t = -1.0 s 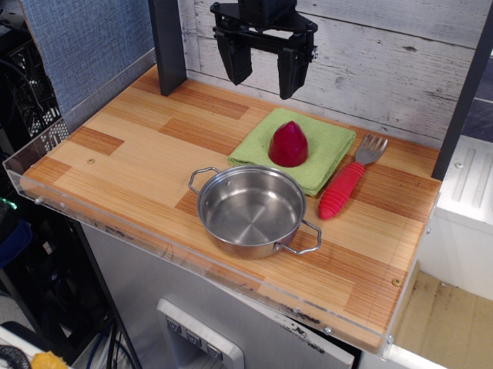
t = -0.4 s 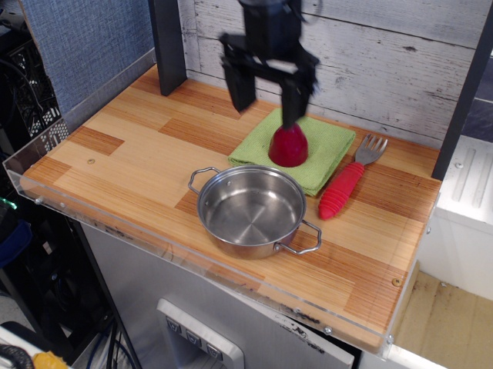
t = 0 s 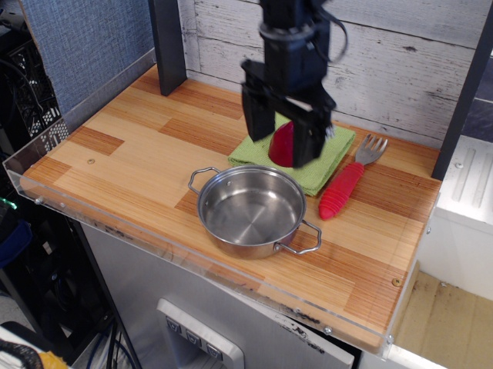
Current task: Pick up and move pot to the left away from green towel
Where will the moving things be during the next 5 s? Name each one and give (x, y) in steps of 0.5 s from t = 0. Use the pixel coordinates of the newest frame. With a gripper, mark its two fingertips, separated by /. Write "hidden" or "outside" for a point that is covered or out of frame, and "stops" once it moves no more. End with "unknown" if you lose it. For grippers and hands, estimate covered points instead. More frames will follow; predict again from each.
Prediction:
steel pot with two handles: (252, 211) (252, 211) (252, 211) (254, 205) (257, 194) (239, 151) (203, 91) (172, 72) (159, 100) (151, 111) (132, 118)
folded green towel: (293, 151) (293, 151) (293, 151) (294, 148) (296, 145) (299, 140) stops
dark red toy vegetable: (288, 145) (288, 145) (288, 145) (290, 144) (293, 141) (299, 135) stops
black robot gripper: (257, 141)/(300, 166) (268, 178)/(314, 208) (274, 189)/(322, 218) (279, 202)/(314, 224) (288, 214)/(302, 224) (269, 167)/(281, 177) (238, 95)/(249, 103) (196, 60)/(210, 66) (179, 81)/(194, 88) (172, 97)/(186, 102) (153, 106)/(166, 111)

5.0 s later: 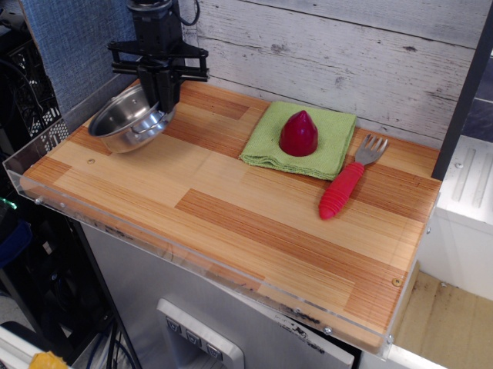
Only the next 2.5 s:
steel pot with two handles: (132, 118) (127, 117) (124, 118) (129, 131) stops
black robot gripper: (153, 106)/(166, 111) (148, 104)/(162, 109) (146, 105)/(159, 111) (140, 101)/(175, 100) (128, 40)/(178, 42) (153, 34)/(196, 45)

